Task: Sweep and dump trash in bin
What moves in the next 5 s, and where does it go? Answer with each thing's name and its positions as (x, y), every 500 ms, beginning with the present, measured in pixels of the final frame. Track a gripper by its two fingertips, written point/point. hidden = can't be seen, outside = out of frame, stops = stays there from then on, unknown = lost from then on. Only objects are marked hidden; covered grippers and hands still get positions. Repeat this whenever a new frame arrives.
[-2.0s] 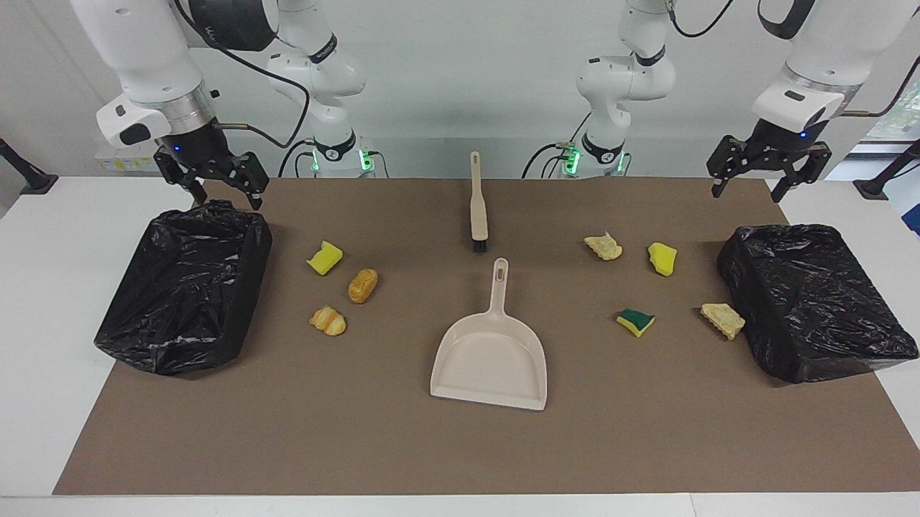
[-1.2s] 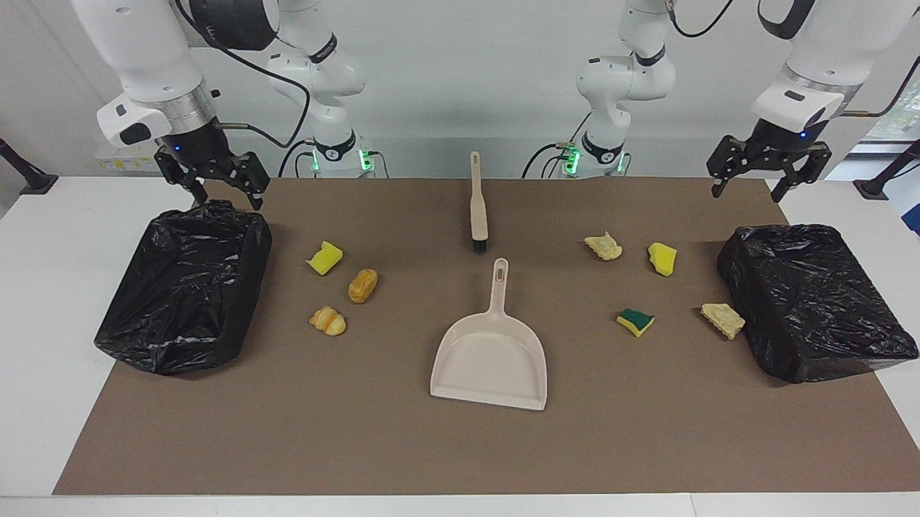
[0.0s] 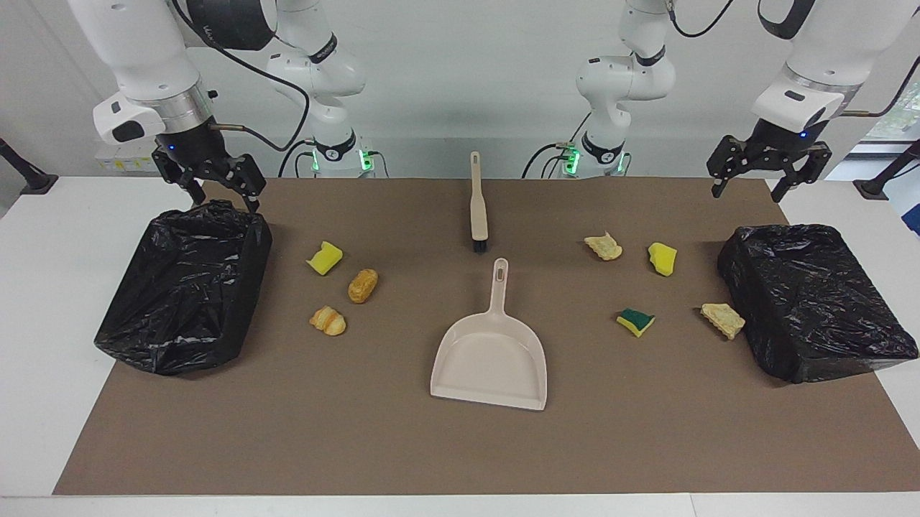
robot's right gripper: (202, 201)/(252, 209) (202, 202)/(252, 209) (209, 203)/(258, 210) (208, 202)/(257, 210) (199, 200)/(248, 209) (200, 200)/(249, 209) (201, 200)/(250, 209) (203, 200)/(252, 209) (239, 201)/(289, 208) (319, 211)/(365, 216) (404, 226)/(447, 234)

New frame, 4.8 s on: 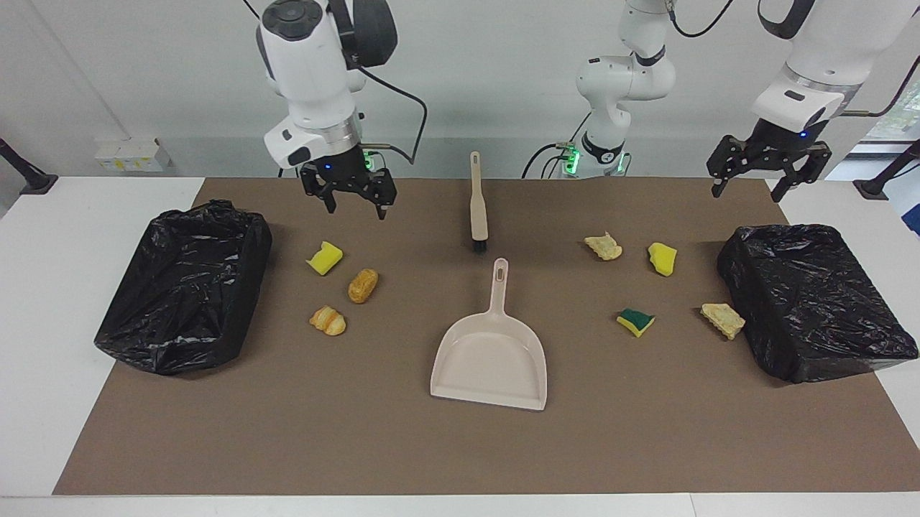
beige dustpan: (490, 353) (490, 353) (490, 353) (490, 353) (487, 355) (457, 372) (424, 384) (404, 382) (391, 375) (402, 348) (417, 327)
beige hand brush: (479, 210) (479, 210) hidden hidden (479, 210) hidden (479, 210) (479, 210) (480, 209) (513, 232) (548, 252)
robot's left gripper: (719, 193)/(775, 197) (719, 193)/(775, 197) (711, 190)/(765, 194) (626, 166)/(674, 173) (590, 150)/(632, 156) (554, 151)/(593, 156) (494, 160)/(530, 163) (460, 184)/(491, 186) (472, 185)/(481, 185) (503, 198)/(513, 199) (576, 238)/(587, 240)
robot's right gripper: (377, 214)/(421, 221) (434, 244)/(476, 254) (471, 273)/(510, 284) (485, 279)/(521, 286) (492, 289)/(505, 292) (474, 298)/(488, 301) (410, 306)/(426, 306) (366, 311)/(382, 307) (348, 304)/(363, 299) (346, 290)/(360, 284) (361, 275)/(369, 264)

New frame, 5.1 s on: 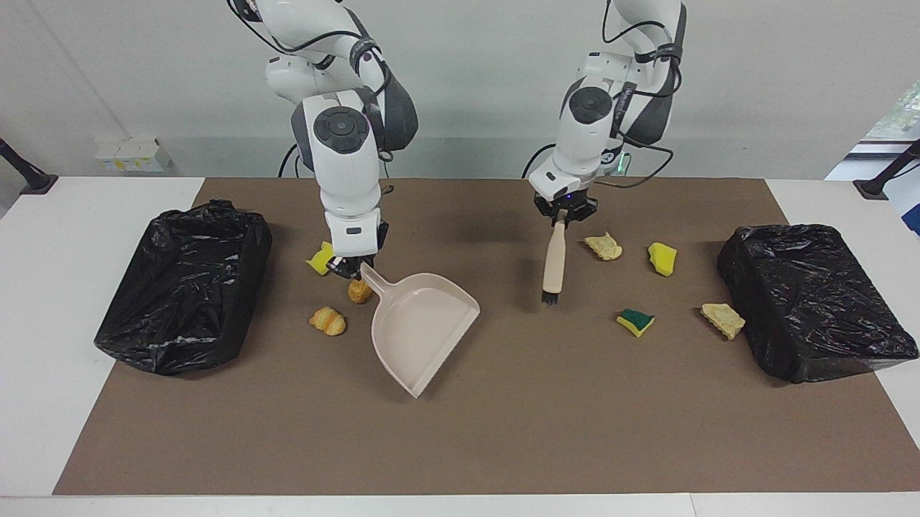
beige dustpan: (420, 323) (444, 272) (451, 266) (457, 262) (459, 261) (462, 262) (466, 263) (466, 263) (466, 263) (465, 263) (457, 267)
beige hand brush: (555, 256) (645, 316) (680, 324) (633, 289) (626, 280) (704, 278) (733, 289) (725, 291) (703, 286) (621, 253) (671, 233)
green and yellow sponge piece: (634, 322) (634, 322) (634, 322) (601, 295) (594, 289) (594, 289) (594, 289) (594, 289) (591, 288) (569, 286) (569, 286)
wedge-shaped bread piece: (723, 320) (723, 320) (723, 320) (723, 320) (723, 320) (722, 320) (718, 317) (713, 314) (693, 306) (595, 279) (598, 279)
robot's left gripper: (591, 247)/(601, 250) (688, 296)/(698, 303) (690, 295)/(699, 302) (649, 259)/(658, 265) (675, 242)/(685, 247) (729, 250)/(741, 251) (732, 258)/(744, 257) (709, 256)/(721, 255) (649, 238)/(660, 239) (620, 214)/(630, 215) (659, 199)/(670, 197)
robot's right gripper: (365, 272)/(371, 260) (390, 257)/(391, 246) (391, 256)/(392, 245) (397, 257)/(397, 246) (403, 255)/(403, 244) (411, 252)/(411, 241) (411, 253)/(411, 242) (411, 253)/(411, 242) (411, 253)/(411, 242) (410, 253)/(410, 242) (400, 255)/(401, 244)

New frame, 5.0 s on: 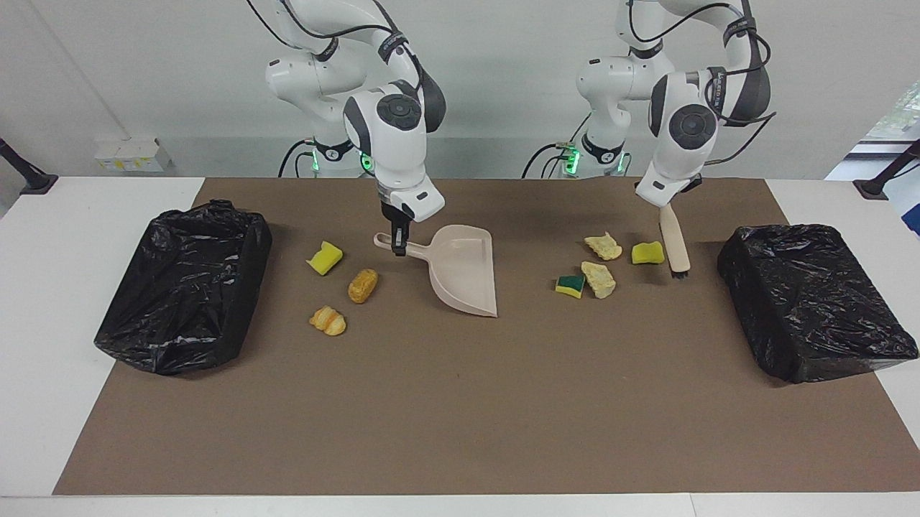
beige dustpan: (457, 267) (452, 268) (451, 269) (451, 269) (458, 266) (467, 263) (467, 263) (452, 268) (427, 274) (427, 280) (428, 283)
beige hand brush: (671, 233) (662, 234) (626, 241) (604, 248) (559, 260) (519, 249) (508, 249) (521, 273) (538, 336) (536, 352) (532, 344)
green and yellow sponge piece: (569, 286) (569, 286) (569, 286) (549, 297) (509, 320) (500, 346) (497, 356) stops
yellow sponge piece: (647, 253) (644, 254) (617, 265) (595, 272) (550, 286) (503, 282) (478, 282) (461, 286) (437, 293) (438, 300) (438, 302)
small bread piece: (604, 247) (604, 247) (600, 246) (579, 248) (537, 256) (499, 248) (485, 245) (470, 249) (441, 255) (439, 261) (441, 263)
wedge-shaped bread piece: (598, 279) (598, 279) (597, 280) (576, 288) (535, 308) (534, 326) (535, 333) (535, 333) (535, 333) (534, 332) (530, 319)
robot's left gripper: (657, 199)/(668, 197) (656, 203)/(665, 199) (600, 219)/(609, 215) (562, 234)/(571, 230) (538, 239)/(548, 237) (500, 224)/(510, 223) (486, 209)/(496, 208) (528, 255)/(538, 257) (563, 308)/(574, 312) (557, 331)/(567, 336) (550, 306)/(559, 311)
robot's right gripper: (400, 255)/(401, 244) (391, 256)/(392, 245) (393, 255)/(395, 244) (393, 255)/(395, 244) (400, 253)/(401, 242) (413, 251)/(414, 241) (412, 253)/(413, 242) (383, 261)/(384, 250) (364, 270)/(364, 258) (363, 284)/(363, 272) (364, 278)/(364, 266)

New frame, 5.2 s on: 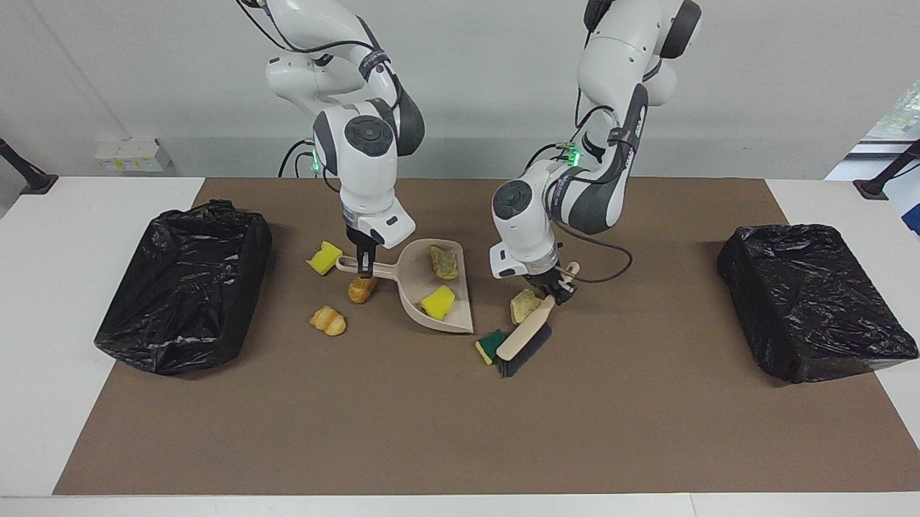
beige dustpan: (428, 283) (432, 281) (429, 281) (434, 282) (437, 283) (435, 283) (434, 283) (433, 283) (431, 286) (427, 293) (412, 296)
beige hand brush: (529, 330) (513, 293) (481, 277) (459, 263) (486, 262) (509, 255) (494, 253) (471, 248) (467, 239) (485, 226) (490, 216)
green and yellow sponge piece: (492, 346) (484, 333) (467, 323) (452, 312) (456, 311) (457, 310) (456, 309) (455, 309) (453, 311) (447, 319) (430, 324)
yellow sponge piece: (438, 302) (440, 301) (434, 300) (431, 299) (435, 299) (432, 300) (431, 299) (431, 300) (431, 304) (425, 311) (407, 316)
small bread piece: (444, 261) (450, 261) (444, 261) (442, 261) (447, 261) (443, 264) (440, 264) (428, 274) (418, 286) (413, 293) (396, 296)
wedge-shaped bread piece: (526, 306) (507, 280) (488, 270) (482, 266) (485, 270) (483, 270) (473, 266) (449, 263) (433, 265) (431, 271) (417, 275)
robot's left gripper: (550, 290)/(559, 294) (521, 258)/(530, 262) (491, 248)/(501, 251) (455, 233)/(465, 236) (497, 227)/(507, 228) (510, 232)/(519, 229) (477, 230)/(486, 228) (440, 222)/(449, 222) (448, 210)/(458, 209) (478, 200)/(487, 198) (476, 191)/(485, 189)
robot's right gripper: (368, 276)/(369, 264) (369, 270)/(370, 259) (362, 270)/(365, 258) (380, 267)/(382, 256) (376, 277)/(376, 266) (374, 278)/(375, 267) (373, 278)/(373, 267) (372, 278)/(373, 266) (369, 281)/(370, 270) (370, 291)/(372, 279) (347, 293)/(350, 281)

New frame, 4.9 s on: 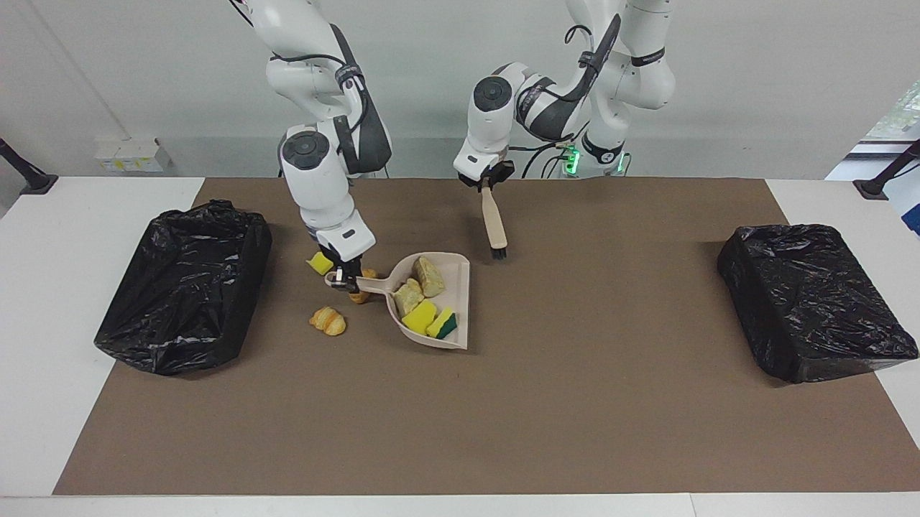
beige dustpan: (424, 297) (379, 293) (349, 286) (305, 277) (223, 261) (152, 248) (143, 239) (140, 225) (155, 234) (194, 249) (234, 261)
green and yellow sponge piece: (441, 325) (397, 322) (366, 316) (321, 306) (248, 292) (191, 288) (193, 292) (207, 301) stops
yellow sponge piece: (420, 316) (373, 314) (342, 308) (298, 299) (224, 286) (167, 278) (175, 279) (199, 283) (191, 286) hidden (184, 287)
small bread piece: (408, 297) (362, 292) (331, 285) (287, 276) (214, 263) (159, 254) (172, 255) (207, 258) (206, 257) hidden hidden
wedge-shaped bread piece: (428, 276) (385, 271) (357, 264) (314, 255) (244, 244) (193, 238) (204, 241) (233, 250) (231, 251) hidden hidden
robot's left gripper: (478, 191)/(487, 190) (473, 194)/(482, 193) (473, 194)/(482, 194) (467, 195)/(489, 196) (504, 212)/(541, 215) (591, 194)/(635, 202) (647, 175)/(699, 179) (658, 176)/(710, 180) (671, 176)/(723, 180) (689, 175)/(742, 179) (700, 173)/(753, 176)
robot's right gripper: (358, 292)/(361, 280) (303, 286)/(306, 274) (210, 271)/(215, 258) (118, 246)/(125, 233) (61, 224)/(69, 212) (54, 221)/(62, 208) (47, 205)/(54, 192) (45, 195)/(50, 181) (65, 202)/(72, 189) (133, 213)/(145, 202) (231, 229)/(244, 220)

